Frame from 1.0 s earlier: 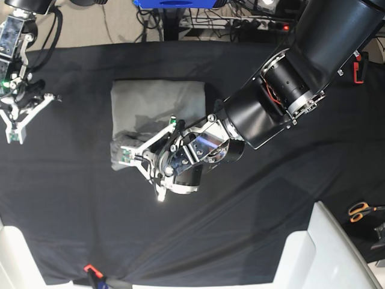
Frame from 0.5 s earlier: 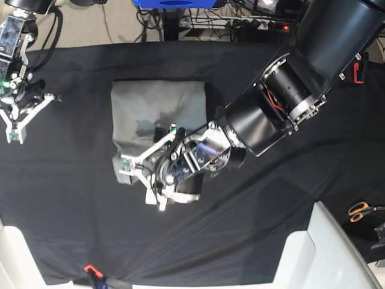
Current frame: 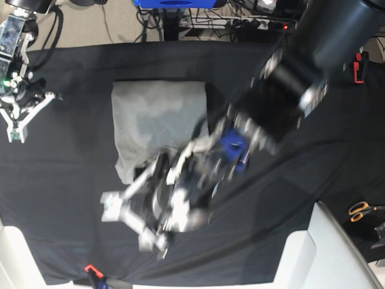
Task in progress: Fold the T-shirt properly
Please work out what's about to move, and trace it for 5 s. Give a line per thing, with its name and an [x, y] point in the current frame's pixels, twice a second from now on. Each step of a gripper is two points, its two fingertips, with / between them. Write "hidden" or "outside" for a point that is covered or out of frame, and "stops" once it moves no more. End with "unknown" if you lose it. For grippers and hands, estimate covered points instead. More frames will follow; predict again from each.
robot's left gripper: [144, 221]/[142, 188] [172, 98]/[172, 98] [177, 106]/[177, 106] [194, 86]/[194, 86] [193, 121]/[193, 121] [196, 100]/[196, 100] [252, 98]/[252, 98] [291, 56]/[291, 56] [286, 55]/[286, 55] [286, 55]/[286, 55] [264, 20]/[264, 20]
robot's right gripper: [36, 111]/[35, 111] [48, 107]/[47, 107] [48, 99]/[48, 99] [48, 99]/[47, 99] [48, 99]/[48, 100] [48, 100]/[48, 100] [77, 108]/[77, 108] [120, 100]/[120, 100] [128, 96]/[128, 96] [123, 120]/[123, 120] [57, 79]/[57, 79]

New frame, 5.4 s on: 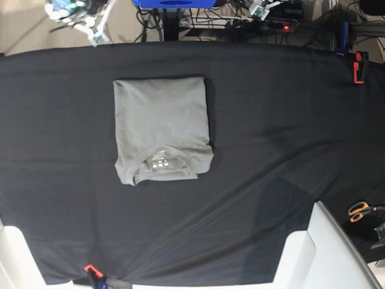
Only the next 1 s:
robot's left gripper: outside outside [226, 2]/[226, 2]
robot's right gripper: [109, 10]/[108, 10] [101, 7]/[101, 7] [103, 5]/[103, 5]

